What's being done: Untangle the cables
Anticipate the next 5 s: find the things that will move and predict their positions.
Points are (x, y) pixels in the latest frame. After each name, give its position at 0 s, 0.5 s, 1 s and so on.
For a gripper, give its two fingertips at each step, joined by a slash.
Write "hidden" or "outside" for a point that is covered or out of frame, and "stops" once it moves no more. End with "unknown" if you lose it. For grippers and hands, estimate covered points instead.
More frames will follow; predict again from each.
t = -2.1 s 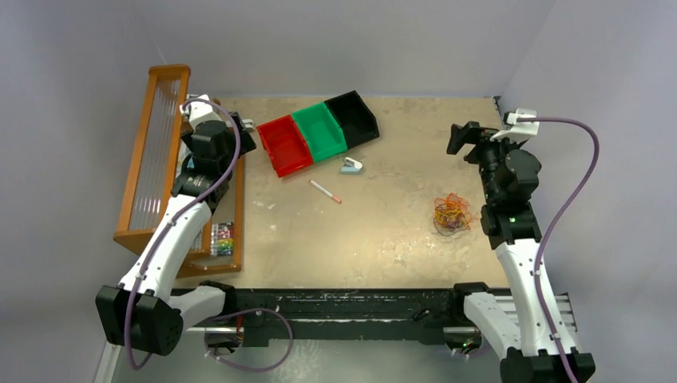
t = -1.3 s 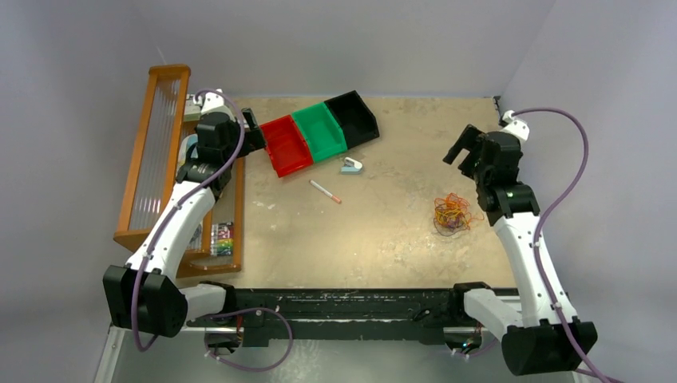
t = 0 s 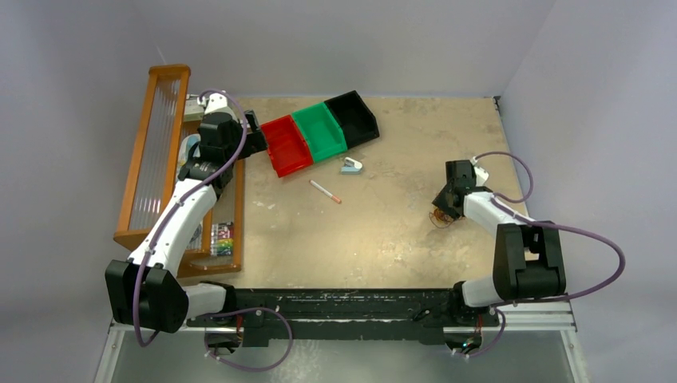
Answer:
tangled cable bundle: (444, 210) (409, 186) (390, 195) (380, 205) (371, 215) stops
yellow cable: (442, 213) (409, 186) (389, 194) (380, 204) (370, 213) (370, 213) (370, 213) (373, 207) (377, 201) (387, 181) (402, 160)
yellow cable: (442, 214) (409, 188) (389, 197) (380, 206) (370, 216) stops
robot's left gripper: (233, 144)/(263, 135) (240, 149)/(267, 139) (268, 163)/(294, 156) (293, 172)/(318, 168) (325, 187)/(350, 189) (327, 188)/(351, 190) (334, 191)/(358, 195) (345, 196)/(369, 201) (357, 205)/(369, 208) stops
robot's right gripper: (439, 205)/(446, 210) (403, 189)/(405, 190) (366, 202)/(380, 198) (379, 185)/(400, 184) (391, 194)/(406, 195) (389, 200)/(401, 200) (386, 191)/(388, 191) (386, 182)/(386, 182) (392, 164)/(392, 164) (416, 125)/(416, 125) (440, 94)/(440, 94)

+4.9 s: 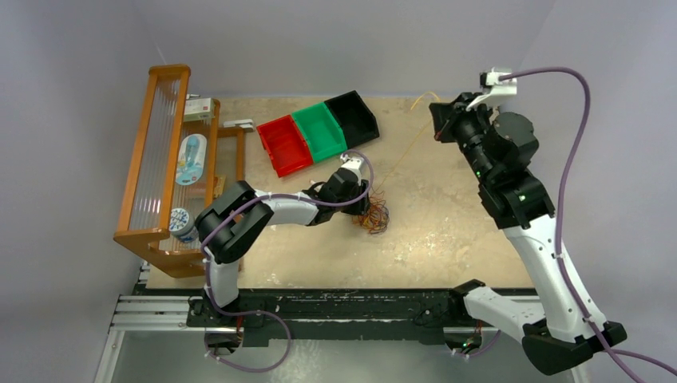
tangled cable bundle: (371, 215) (373, 215) (373, 213) (373, 211) (369, 208) (360, 207) (352, 205) (348, 206) (346, 209) stops
yellow cable: (398, 164) (420, 142) (441, 130) (462, 120) (462, 131) (447, 160) (432, 188) (421, 199) (412, 205) (402, 210) (398, 212)
yellow cable: (371, 217) (371, 217) (372, 215) (372, 213) (368, 211) (359, 209) (351, 207) (347, 209) (344, 212) stops
robot's left gripper: (359, 203)/(369, 206) (358, 203)/(371, 206) (358, 203)/(371, 205) (358, 202)/(370, 205) (361, 204)/(365, 205) (360, 205)/(362, 205) (341, 201)/(343, 202) (333, 202)/(334, 203) stops
robot's right gripper: (434, 102)/(434, 102) (479, 61)/(479, 61) (512, 45)/(512, 45) (556, 27)/(556, 27) (586, 20)/(586, 20) (618, 30)/(618, 30) (525, 97)/(525, 97) (495, 148)/(496, 148) (473, 144)/(494, 154) (393, 181)/(412, 179) (372, 204)/(384, 200)

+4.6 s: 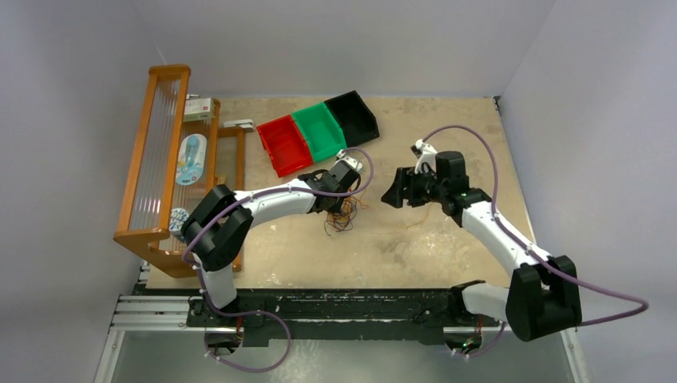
tangled cable bundle: (343, 213) (343, 213) (343, 213) (346, 209) (356, 202) (356, 198) (352, 200) (341, 213) stops
yellow cable: (400, 212) (397, 212) (395, 212) (400, 209) (414, 204) (428, 190) (441, 178) (447, 184) (441, 179) (427, 152) (403, 105)
yellow cable: (341, 216) (341, 216) (341, 216) (346, 215) (352, 207) (352, 204) (347, 205) (334, 216) stops
robot's left gripper: (330, 204)/(332, 204) (330, 203)/(332, 204) (330, 203)/(333, 204) (329, 203)/(347, 209) (334, 200)/(345, 203) (333, 197)/(346, 201) (335, 197)/(342, 198) (316, 212)/(326, 215) (313, 186)/(338, 193) (343, 176)/(366, 186) (327, 171)/(352, 178)
robot's right gripper: (382, 198)/(399, 194) (369, 207)/(380, 204) (369, 205)/(369, 205) (379, 199)/(379, 199) (400, 183)/(400, 183) (427, 152)/(427, 152) (462, 126)/(462, 126) (459, 130)/(459, 130) (446, 128)/(446, 128) (437, 106)/(437, 106) (412, 50)/(412, 50)

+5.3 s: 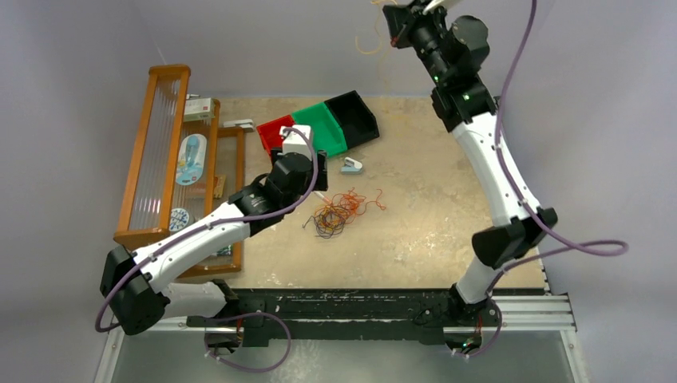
yellow cable: (378, 55) (357, 73) (354, 101) (350, 111) (348, 116) stops
robot's left gripper: (296, 166)/(324, 169) (281, 170)/(310, 171) (280, 172)/(308, 173) (282, 174)/(309, 176) (287, 179)/(314, 181) (290, 182)/(317, 185) (291, 184)/(316, 186) (301, 194)/(325, 196) (306, 201)/(324, 202) (308, 205)/(325, 207) (314, 205)/(326, 206)
robot's right gripper: (387, 5)/(387, 5) (365, 11)/(365, 11) (351, 65)/(351, 65) (353, 83)/(353, 83) (350, 108)/(356, 107) (350, 98)/(367, 94) (361, 121)/(378, 117) (358, 172)/(373, 170) (341, 189)/(355, 186) stops

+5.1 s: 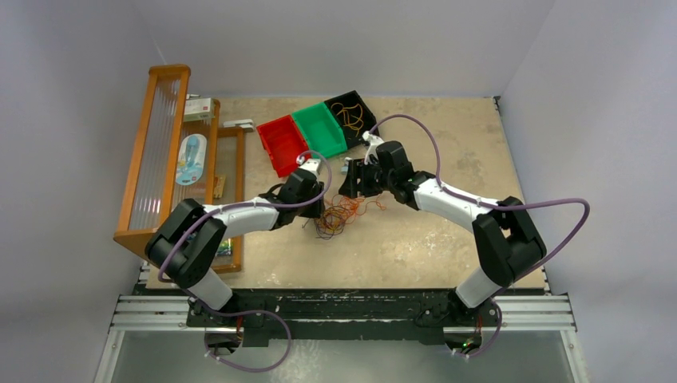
tangled cable bundle: (341, 214) (340, 214) (342, 210) (345, 206) (350, 207) (356, 205) (362, 204) (367, 204) stops
yellow cable: (332, 218) (333, 216) (339, 204) (345, 193) (350, 181) (355, 159) (351, 146) (345, 136) (345, 135) (346, 138) (350, 144)
robot's left gripper: (316, 207)/(323, 208) (321, 203)/(322, 203) (333, 184)/(334, 184) (348, 171)/(349, 172) (354, 162)/(355, 162) (357, 131)/(358, 131) (345, 71)/(346, 72) (336, 78)/(338, 78) (339, 78)/(341, 78) (341, 77)/(343, 77) (337, 89)/(338, 90)
robot's right gripper: (340, 191)/(354, 188) (343, 194)/(357, 191) (350, 191)/(366, 190) (347, 188)/(364, 183) (345, 196)/(361, 193) (353, 189)/(365, 190) (366, 202)/(384, 206) (376, 199)/(394, 202) (367, 187)/(389, 174) (348, 172)/(359, 162) (345, 159)/(345, 159)

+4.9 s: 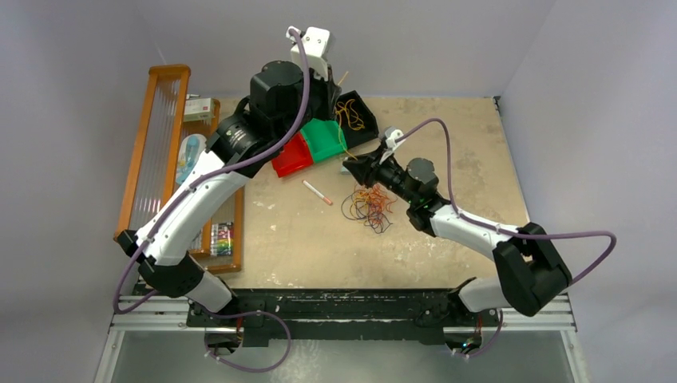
yellow cable: (347, 142) (371, 162) (377, 167) (380, 165) (381, 161) (394, 140) (422, 123) (463, 117) (498, 116) (506, 150) (439, 174)
robot's left gripper: (339, 88)/(340, 88) (306, 127)/(330, 129) (331, 159)/(351, 166) (353, 170)/(373, 182) (363, 167)/(381, 178) (367, 185)/(377, 191) (367, 189)/(376, 194) (362, 194)/(373, 200) (361, 197)/(370, 202) (359, 200)/(360, 200) (342, 200)/(343, 201)
robot's right gripper: (344, 161)/(347, 158) (367, 131)/(367, 131) (386, 130)/(386, 130) (380, 125)/(380, 125) (374, 126)/(374, 126) (399, 78)/(399, 78) (454, 43)/(454, 43) (537, 15)/(537, 15) outside (636, 22)/(636, 22) (485, 107)/(485, 107)

